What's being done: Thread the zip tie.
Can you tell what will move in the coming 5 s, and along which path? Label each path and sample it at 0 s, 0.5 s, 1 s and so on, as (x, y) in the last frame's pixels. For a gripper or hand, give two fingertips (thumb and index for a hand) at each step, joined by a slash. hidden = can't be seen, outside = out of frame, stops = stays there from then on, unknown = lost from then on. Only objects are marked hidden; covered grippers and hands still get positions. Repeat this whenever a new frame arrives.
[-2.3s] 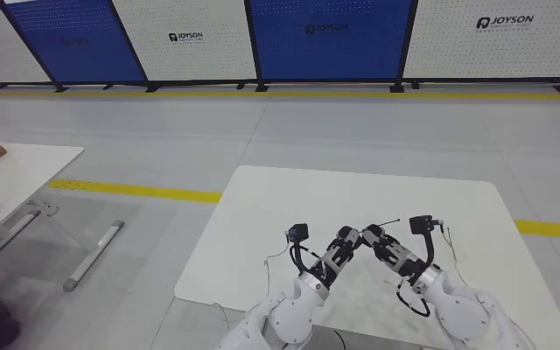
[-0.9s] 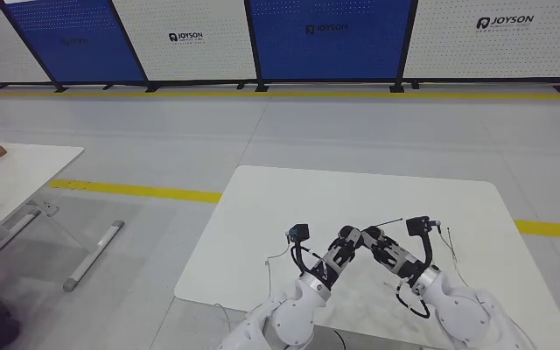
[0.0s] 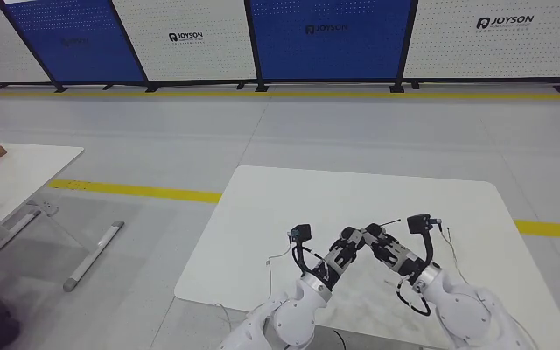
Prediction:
black zip tie: (379, 226) (378, 226) (370, 227) (368, 227) (366, 226) stops
robot's left gripper: (361, 228)/(361, 228) (359, 227)/(360, 227) (358, 228)/(358, 227) (355, 227)/(355, 227) (356, 229)/(356, 229) (353, 225)/(353, 225) stops
robot's right gripper: (357, 232)/(364, 230) (360, 230)/(363, 229) (360, 230)/(364, 229) (360, 231)/(364, 230) (358, 231)/(365, 229) (356, 233)/(370, 229) (352, 239)/(382, 231) (362, 234)/(393, 230) stops

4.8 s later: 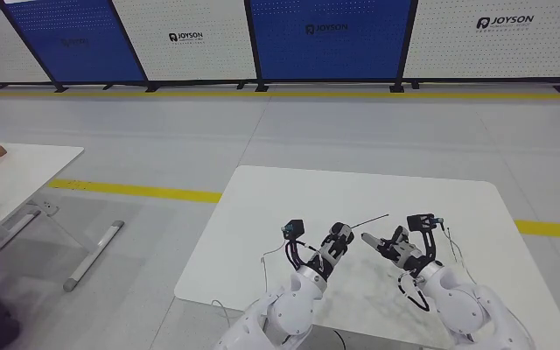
black zip tie: (367, 222) (367, 222) (367, 222) (367, 222) (367, 222) (367, 222) (367, 222) (367, 222) (366, 223) (358, 226) (353, 229)
robot's right gripper: (361, 236)/(394, 233) (361, 236)/(394, 233) (362, 236)/(395, 234) (359, 236)/(390, 235) (351, 235)/(376, 235) (351, 234)/(365, 233) (349, 233)/(359, 232) (347, 230)/(357, 229) (347, 226)/(353, 226) (349, 227)/(349, 227) (345, 232)/(345, 232)

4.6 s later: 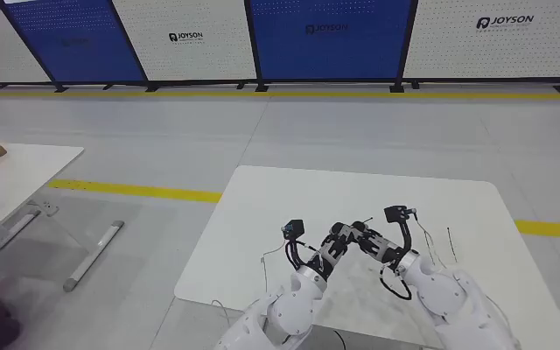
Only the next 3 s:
black zip tie: (356, 227) (352, 229) (350, 230) (349, 231) (348, 231) (334, 227) (312, 221)
robot's left gripper: (349, 223)/(349, 223) (349, 223)/(349, 223) (349, 223)/(349, 223) (349, 223)/(349, 223) (349, 223)/(349, 223) (348, 222)/(348, 222) (312, 213)/(312, 213)
robot's right gripper: (348, 228)/(348, 228) (344, 233)/(344, 233) (342, 242)/(342, 242) (342, 236)/(343, 236) (405, 216)/(423, 224) (437, 219)/(446, 230) (437, 219)/(446, 230)

